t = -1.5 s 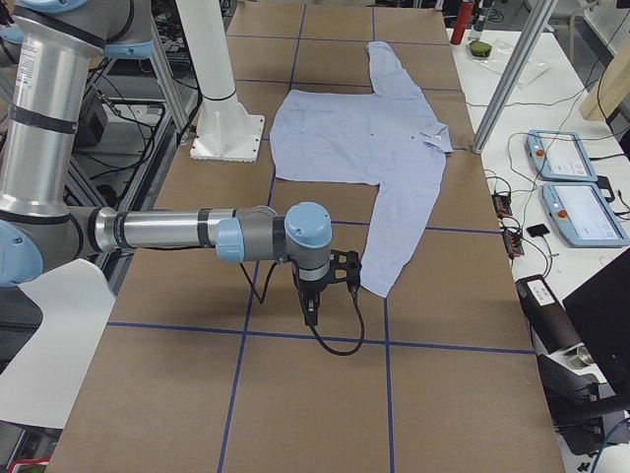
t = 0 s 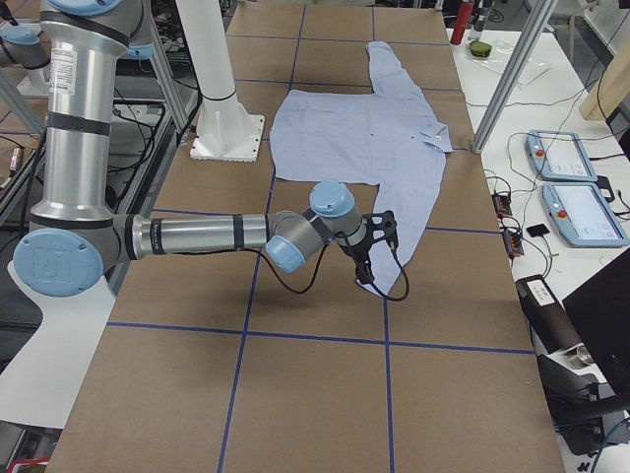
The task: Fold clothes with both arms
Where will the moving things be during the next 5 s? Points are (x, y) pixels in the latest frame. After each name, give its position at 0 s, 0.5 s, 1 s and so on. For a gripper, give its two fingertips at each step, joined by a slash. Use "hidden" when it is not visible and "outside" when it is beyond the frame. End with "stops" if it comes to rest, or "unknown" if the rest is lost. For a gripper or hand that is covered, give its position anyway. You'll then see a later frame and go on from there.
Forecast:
light blue long-sleeved shirt: (370, 150) (370, 150) (370, 150) (370, 150) (370, 150) (370, 149) (370, 147) (368, 142) (365, 136) (363, 133) (362, 131)
robot's right gripper: (374, 249)/(375, 278) (379, 256)/(377, 283) (373, 267)/(370, 292) (368, 273)/(364, 295) (367, 272)/(364, 290) (367, 279)/(367, 279) (375, 256)/(374, 256) (400, 183)/(400, 183) (400, 130)/(400, 130) (394, 100)/(394, 100) (384, 92)/(384, 92)

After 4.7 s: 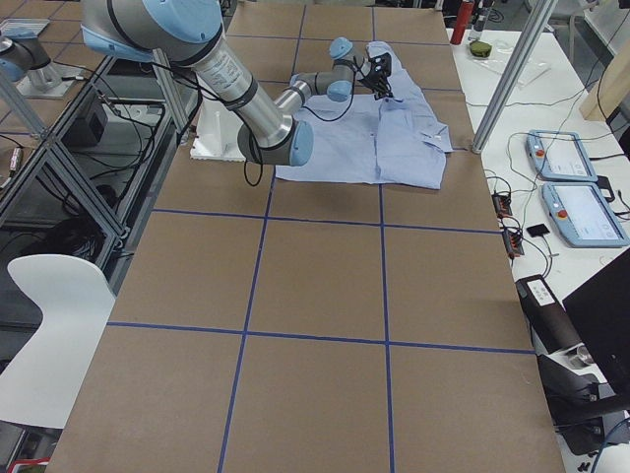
robot's left gripper: outside outside outside outside outside (375, 2)/(372, 10) (375, 27)/(375, 33) (372, 35)/(373, 39) (370, 42)/(370, 46) (372, 44)/(373, 49) (374, 46)/(374, 49)
robot's right gripper: (388, 95)/(388, 96) (382, 89)/(382, 90) (384, 83)/(383, 93) (406, 105)/(408, 118) (415, 140)/(423, 158) (405, 182)/(417, 206) (394, 199)/(403, 227) stops

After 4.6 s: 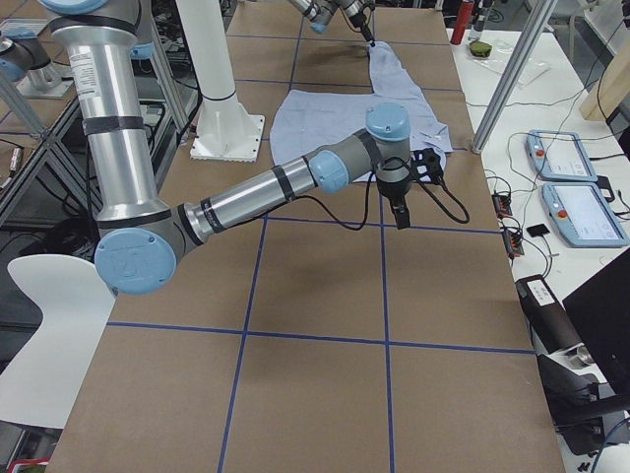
robot's left gripper: (373, 45)/(374, 49) (374, 47)/(374, 49) (377, 47)/(377, 47) (389, 53)/(389, 53) (405, 71)/(405, 71) (405, 97)/(405, 97) (392, 116)/(392, 116) (381, 128)/(380, 128) (375, 128)/(372, 131) (366, 100)/(357, 109) (353, 72)/(343, 80)
robot's right gripper: (392, 199)/(401, 226) (392, 197)/(402, 224) (392, 195)/(402, 222) (392, 195)/(401, 222) (392, 195)/(401, 223) (392, 196)/(401, 223) (392, 196)/(401, 224) (392, 197)/(401, 224) (392, 185)/(398, 212) (373, 153)/(374, 178) (334, 132)/(331, 154)

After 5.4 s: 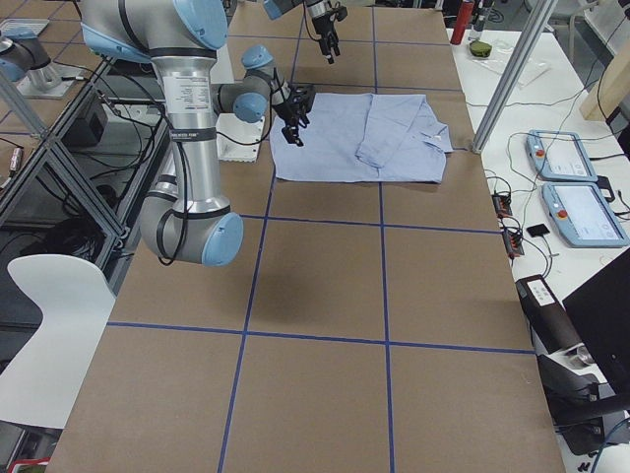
robot's left gripper: (338, 58)/(332, 65) (316, 65)/(314, 70) (300, 78)/(300, 85) (298, 87)/(297, 94) (297, 90)/(297, 96) (296, 91)/(295, 96) (295, 91)/(294, 96) stops
robot's right gripper: (308, 125)/(302, 146) (302, 124)/(296, 144) (302, 123)/(296, 143) (302, 123)/(296, 143) (302, 123)/(297, 143) (303, 123)/(297, 143) (303, 123)/(297, 143) (303, 123)/(297, 143) (301, 125)/(295, 146) (293, 139)/(288, 160) (285, 160)/(281, 178)

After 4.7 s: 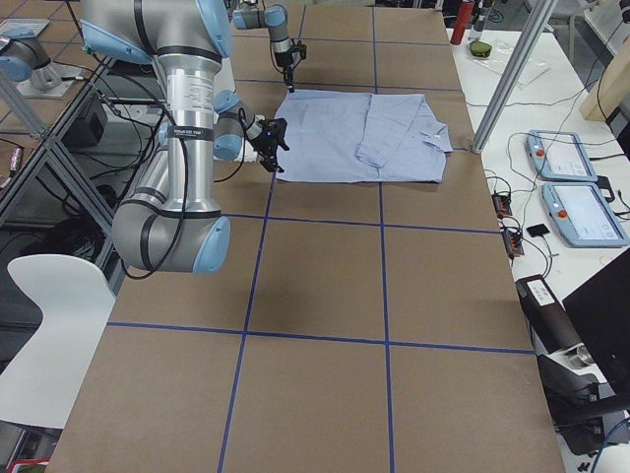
robot's left gripper: (292, 94)/(292, 94) (292, 94)/(292, 94) (292, 93)/(292, 94) (292, 93)/(292, 94) (292, 93)/(292, 93) (292, 93)/(292, 93) (292, 93)/(292, 93) (291, 91)/(291, 91) (282, 59)/(282, 59) (289, 40)/(289, 40) (325, 60)/(325, 60)
robot's right gripper: (288, 150)/(283, 171) (285, 166)/(282, 176) (285, 171)/(283, 177) (285, 172)/(283, 179) (284, 174)/(282, 181) (284, 173)/(282, 180) (284, 173)/(282, 178) (284, 167)/(284, 168) (275, 136)/(275, 136) (281, 118)/(281, 118) (324, 122)/(324, 122)

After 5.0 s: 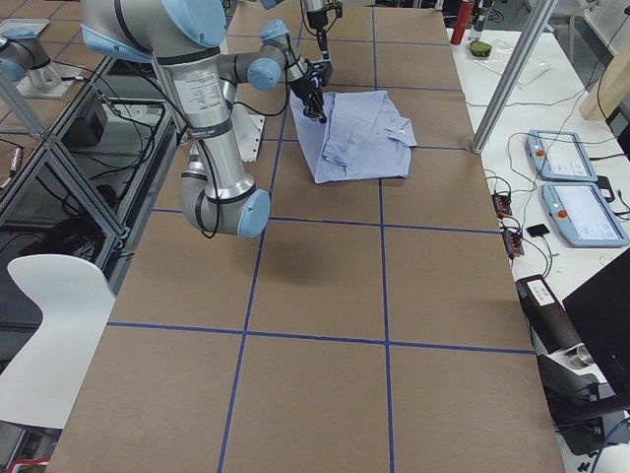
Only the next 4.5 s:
light blue long-sleeved shirt: (353, 135) (358, 135) (363, 135) stops
robot's left gripper: (325, 60)/(325, 60) (351, 66)/(351, 66) (364, 72)/(364, 72) (374, 81)/(374, 81) (377, 80)/(377, 80) (379, 74)/(377, 80) (366, 61)/(361, 69) (343, 71)/(338, 79) (331, 85)/(329, 91) (327, 89)/(325, 95)
robot's right gripper: (324, 122)/(324, 122) (364, 134)/(364, 134) (387, 145)/(387, 145) (395, 156)/(395, 157) (396, 161)/(396, 162) (398, 148)/(399, 157) (396, 137)/(397, 154) stops

